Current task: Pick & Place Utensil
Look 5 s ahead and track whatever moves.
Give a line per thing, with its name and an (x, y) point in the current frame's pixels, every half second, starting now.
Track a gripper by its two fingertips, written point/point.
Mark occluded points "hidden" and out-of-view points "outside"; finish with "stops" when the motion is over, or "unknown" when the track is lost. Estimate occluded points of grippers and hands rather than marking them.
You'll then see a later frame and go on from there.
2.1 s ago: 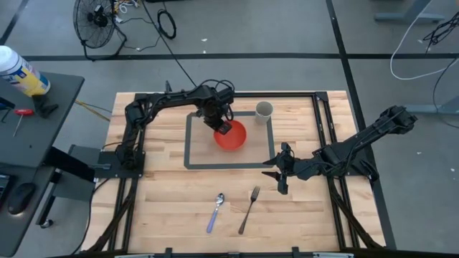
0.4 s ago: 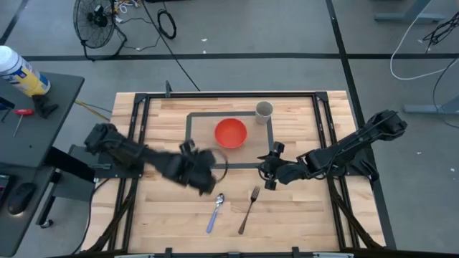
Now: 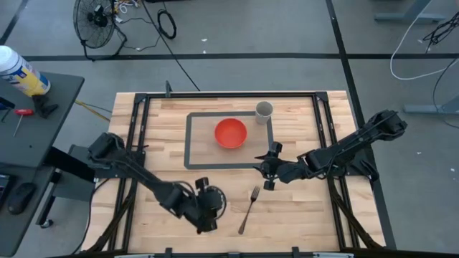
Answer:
blue-handled spoon: hidden (215, 213) (215, 213) (215, 213) (213, 212) (208, 210) (204, 210) (202, 206) hidden (212, 164) (221, 139)
robot's left gripper: (220, 199)/(222, 207) (224, 206)/(228, 213) (217, 206)/(223, 211) (216, 204)/(221, 210) (210, 201)/(214, 205) (206, 202)/(208, 205) (204, 201)/(205, 201) (206, 191)/(206, 192) (210, 176)/(210, 176) (219, 163)/(219, 163) (225, 133)/(225, 133)
robot's right gripper: (253, 167)/(255, 158) (252, 170)/(253, 162) (255, 170)/(256, 162) (255, 172)/(256, 163) (255, 172)/(256, 163) (255, 172)/(256, 163) (256, 171)/(257, 162) (263, 167)/(264, 158) (268, 170)/(269, 161) (266, 175)/(266, 167) (266, 176)/(266, 167)

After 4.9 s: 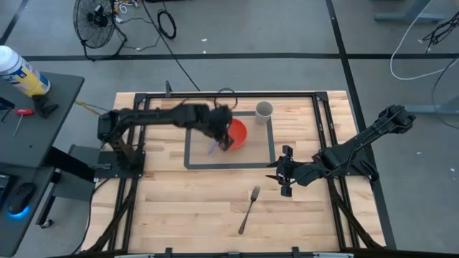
robot's left gripper: (225, 134)/(225, 135) (231, 134)/(231, 134) (231, 132)/(231, 132) (234, 132)/(235, 132) (231, 136)/(231, 137) (231, 133)/(233, 134) (227, 126)/(229, 130) (207, 142)/(209, 146) (194, 152)/(198, 155) stops
robot's right gripper: (266, 176)/(266, 167) (265, 176)/(266, 167) (265, 176)/(266, 168) (265, 176)/(266, 168) (265, 176)/(266, 168) (265, 176)/(266, 168) (265, 179)/(266, 170) (258, 196)/(256, 188) (251, 209)/(246, 202) (252, 211)/(246, 205) (250, 208)/(248, 206)

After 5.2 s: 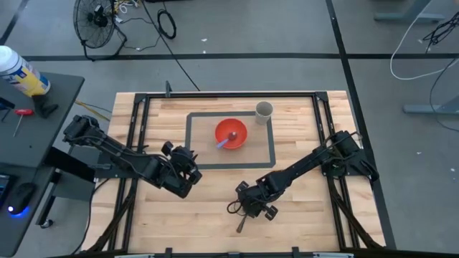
metal fork: (249, 209) (248, 209) (246, 200) (242, 181) (237, 153) (233, 144) (232, 143) (232, 143) (231, 143) (233, 130) (231, 113)
robot's left gripper: (195, 152)/(198, 155) (195, 151)/(198, 155) (193, 151)/(196, 155) (195, 165)/(198, 168) (206, 150)/(209, 155) (218, 137)/(221, 143) (216, 129)/(220, 134) (218, 129)/(220, 133) (218, 130)/(219, 130) (227, 118)/(227, 118) (228, 97)/(228, 97)
robot's right gripper: (250, 207)/(248, 206) (250, 207)/(249, 206) (247, 202)/(247, 202) (244, 181)/(244, 180) (241, 154)/(241, 153) (235, 146)/(235, 146) (234, 146)/(234, 145) (233, 146)/(234, 145) (232, 147)/(233, 147) (240, 154)/(245, 145) (247, 162)/(253, 152)

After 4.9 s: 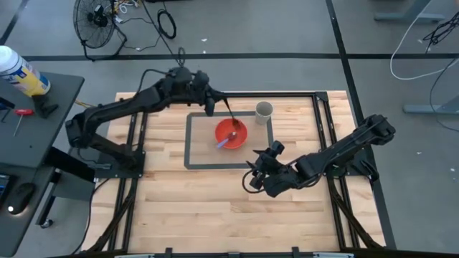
blue-handled spoon: (227, 140) (227, 140) (228, 140) (226, 138) (226, 136) (225, 135) (222, 132) (217, 127) (212, 122) hidden hidden
metal fork: (231, 112) (231, 121) (232, 126) (232, 126) (232, 127) (229, 127) hidden hidden hidden hidden hidden
red bowl: (231, 133) (231, 133) (233, 135) (234, 133) (234, 133) (233, 132) (231, 128) (228, 124) stops
robot's left gripper: (227, 95)/(227, 95) (231, 104)/(231, 104) (233, 108)/(233, 109) (231, 106)/(232, 108) (228, 105)/(231, 108) (220, 105)/(224, 109) (217, 104)/(222, 108) (218, 106)/(223, 110) (220, 108)/(225, 112) (225, 113)/(230, 117) (229, 119)/(234, 125)

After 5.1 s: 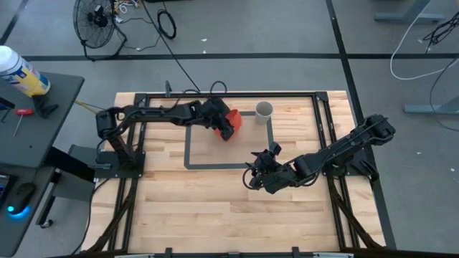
red bowl: (227, 123) (225, 125) (224, 127) (223, 127) (219, 129) (218, 133) (221, 134) (224, 134) stops
robot's left gripper: (230, 121)/(235, 127) (234, 129)/(238, 135) (232, 123)/(237, 127) (235, 131)/(235, 132) (226, 141)/(227, 141) (223, 144)/(223, 144) (224, 150)/(224, 150) (224, 148)/(224, 150) (225, 144)/(226, 152) (218, 130)/(221, 139) (197, 101)/(205, 104)

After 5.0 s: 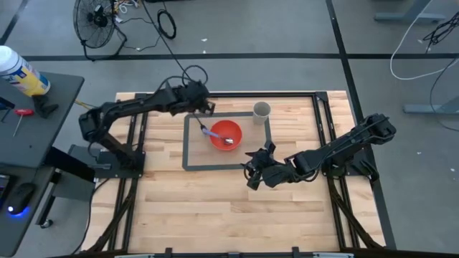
robot's left gripper: (197, 101)/(205, 104) (196, 109)/(203, 108) (197, 118)/(203, 116) (197, 120)/(201, 119) (198, 121)/(199, 120) (197, 124)/(199, 124) (200, 122)/(201, 122) (201, 125)/(203, 125) stops
robot's right gripper: (241, 163)/(245, 154) (238, 168)/(242, 159) (238, 172)/(242, 162) stops

